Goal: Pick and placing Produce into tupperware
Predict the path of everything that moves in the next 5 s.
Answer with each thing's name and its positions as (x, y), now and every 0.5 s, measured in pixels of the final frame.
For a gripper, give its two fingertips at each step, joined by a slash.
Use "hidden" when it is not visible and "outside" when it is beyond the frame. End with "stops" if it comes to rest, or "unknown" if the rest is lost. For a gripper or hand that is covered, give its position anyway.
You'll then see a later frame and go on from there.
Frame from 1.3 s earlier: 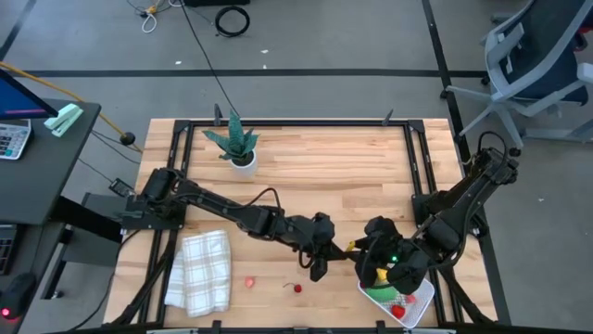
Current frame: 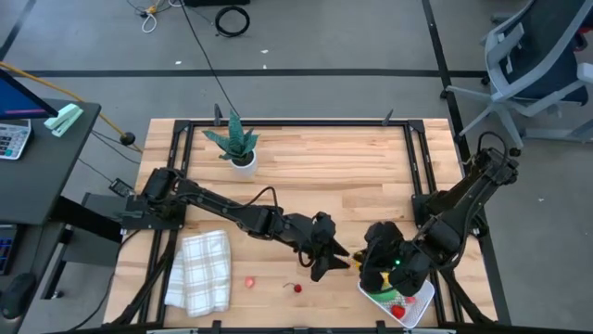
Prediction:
yellow baby corn: (359, 265) (373, 275) (388, 285) (403, 294) hidden hidden hidden hidden hidden (401, 291) (401, 291)
red cherry: (297, 289) (297, 289) (297, 289) (297, 289) (297, 289) hidden hidden hidden hidden (344, 277) (380, 274)
robot's left gripper: (349, 255)/(349, 266) (345, 266)/(346, 277) (345, 267)/(345, 277) (294, 294)/(297, 303) (291, 277)/(291, 285) (290, 278)/(290, 286) (289, 283)/(290, 290) (288, 282)/(290, 288) (291, 285)/(291, 285) (335, 278)/(335, 278) (385, 267)/(385, 267)
robot's right gripper: (352, 257)/(353, 256) (405, 281)/(405, 280) (401, 293)/(408, 286) (380, 279)/(389, 271) (365, 267)/(374, 259) (364, 269)/(373, 261) (364, 269)/(373, 261) (365, 269)/(373, 261) (365, 269)/(373, 261) (369, 251)/(375, 246) (381, 188)/(385, 183)

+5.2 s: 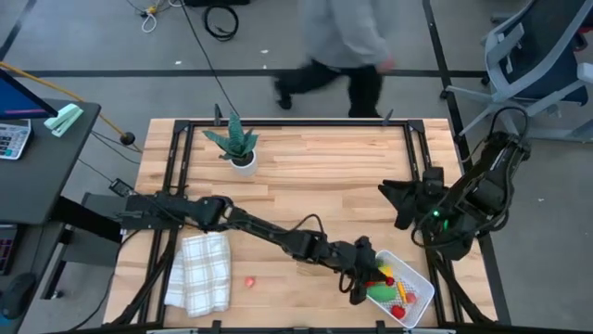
red cherry: (389, 281) (389, 293) (388, 305) stops
robot's left gripper: (386, 280)/(386, 280) (378, 287)/(378, 288) (378, 285)/(378, 290) (343, 283)/(342, 287) (258, 272)/(258, 278) (241, 288)/(243, 299) (248, 279)/(250, 290) (252, 279)/(254, 290) stops
robot's right gripper: (379, 186)/(383, 181) (367, 203)/(372, 198) (366, 208)/(371, 202) stops

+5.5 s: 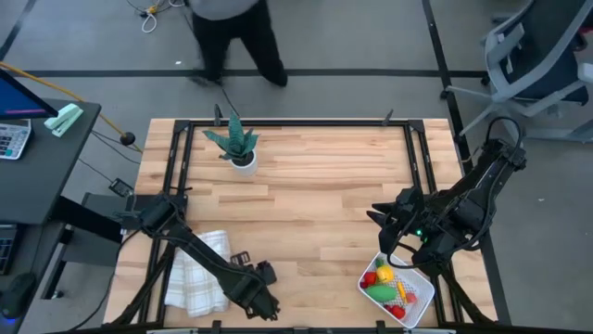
small pink fruit: hidden hidden hidden hidden (382, 261) (385, 291) (380, 285) stops
robot's left gripper: (249, 278)/(253, 289) (252, 278)/(256, 293) (257, 281)/(259, 287) (329, 283)/(329, 286) (382, 258)/(383, 261) (388, 293)/(388, 298) (385, 274)/(386, 287) (355, 244)/(356, 256) (278, 191)/(278, 200) (208, 139)/(206, 145) (186, 116)/(186, 124)
robot's right gripper: (367, 212)/(372, 205) (366, 212)/(372, 205) (366, 212)/(372, 205) (362, 191)/(368, 186) (370, 159)/(377, 155) (367, 163)/(374, 158) (366, 170)/(372, 165) (380, 190)/(384, 183) (412, 189)/(411, 180) (381, 190)/(377, 177) (335, 151)/(333, 142)

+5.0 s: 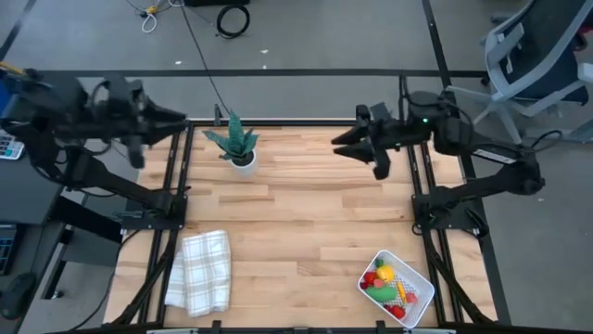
robot's left gripper: (186, 116)/(186, 124) (127, 112)/(127, 118) (120, 118)/(120, 124) (161, 135)/(161, 141) (176, 146)/(176, 151) (204, 154)/(204, 158) (218, 162)/(218, 166) (226, 169)/(226, 172) stops
robot's right gripper: (335, 151)/(333, 142) (328, 149)/(326, 141) (346, 154)/(343, 148) (351, 160)/(349, 154) (356, 166)/(357, 161) (363, 176)/(361, 171) (376, 178)/(373, 172) (374, 181)/(372, 175) (368, 182)/(368, 177) (364, 188)/(363, 183) (361, 194)/(362, 188)

